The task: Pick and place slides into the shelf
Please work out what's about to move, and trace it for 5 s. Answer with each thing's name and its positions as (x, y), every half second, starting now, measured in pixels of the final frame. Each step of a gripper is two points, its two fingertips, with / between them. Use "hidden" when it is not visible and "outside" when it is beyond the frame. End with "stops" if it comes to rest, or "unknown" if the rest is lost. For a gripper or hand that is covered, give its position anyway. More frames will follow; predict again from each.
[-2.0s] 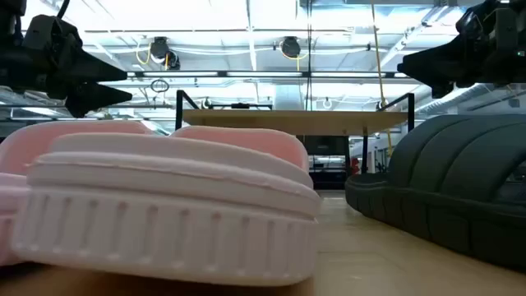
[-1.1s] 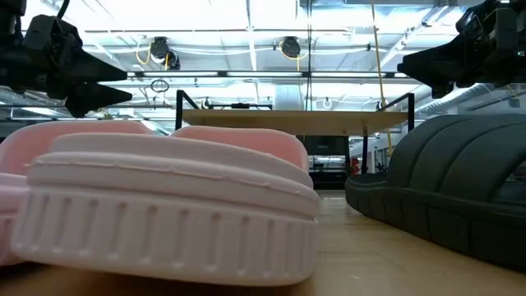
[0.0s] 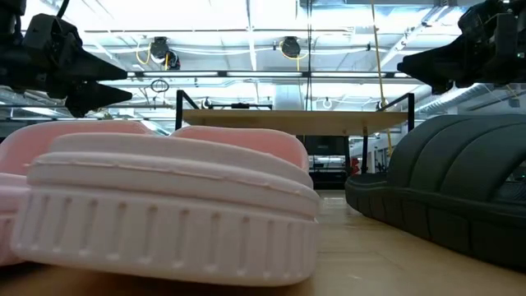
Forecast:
robot's left gripper: (132, 95)/(127, 76) (133, 92)/(128, 72) (133, 61)/(121, 34) (125, 1)/outside outside outside outside outside outside outside outside
robot's right gripper: (401, 67)/(396, 71) (401, 59)/(397, 64) outside outside outside outside outside outside outside outside outside

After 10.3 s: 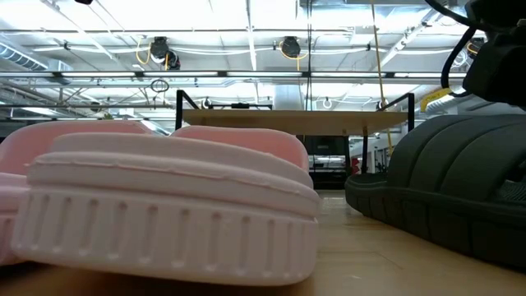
black slide sandal: hidden hidden (505, 103) (464, 29) (415, 35) (366, 40) (353, 65) (356, 78) (360, 91) (364, 97) (365, 98)
robot's right gripper: outside outside outside outside outside (368, 27)/(368, 27) (358, 54)/(358, 55) (354, 66)/(354, 67) (366, 82)/(365, 82) (367, 88)/(367, 88) (365, 91)/(364, 93)

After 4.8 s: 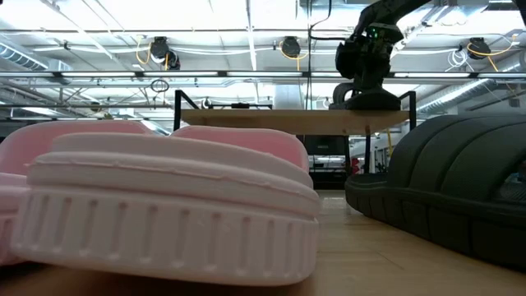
robot's right gripper: (366, 89)/(366, 90) (363, 93)/(361, 99) (363, 92)/(361, 100) (361, 84)/(359, 92) (360, 78)/(359, 82) (367, 6)/(363, 15) outside outside/(450, 1) outside/(486, 11) outside/(493, 37) outside

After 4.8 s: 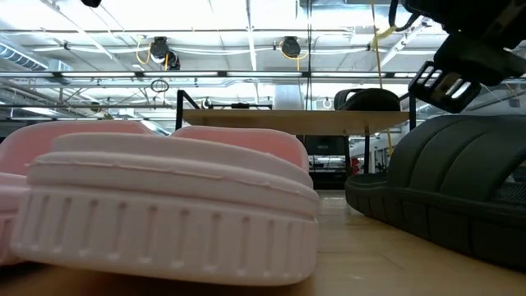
robot's right gripper: outside/(506, 62) outside/(517, 42) outside/(524, 31) outside outside outside outside outside outside outside (508, 3)/(508, 3)

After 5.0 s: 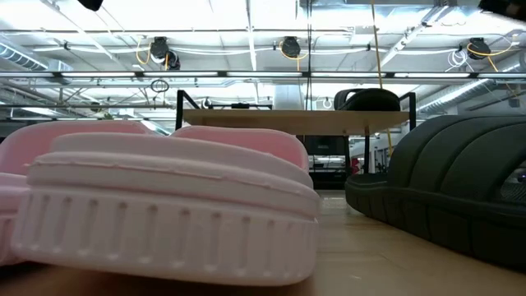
black slide sandal: (462, 189) (462, 189) (462, 189) (462, 189) (462, 189) (465, 188) (469, 189) (474, 189) (482, 188) (481, 156) (465, 76)
robot's right gripper: (508, 3)/(508, 3) (510, 42)/(490, 70) (510, 23)/(475, 72) outside/(488, 94) (509, 68)/(473, 113) outside/(494, 120) outside/(517, 126) outside outside outside outside

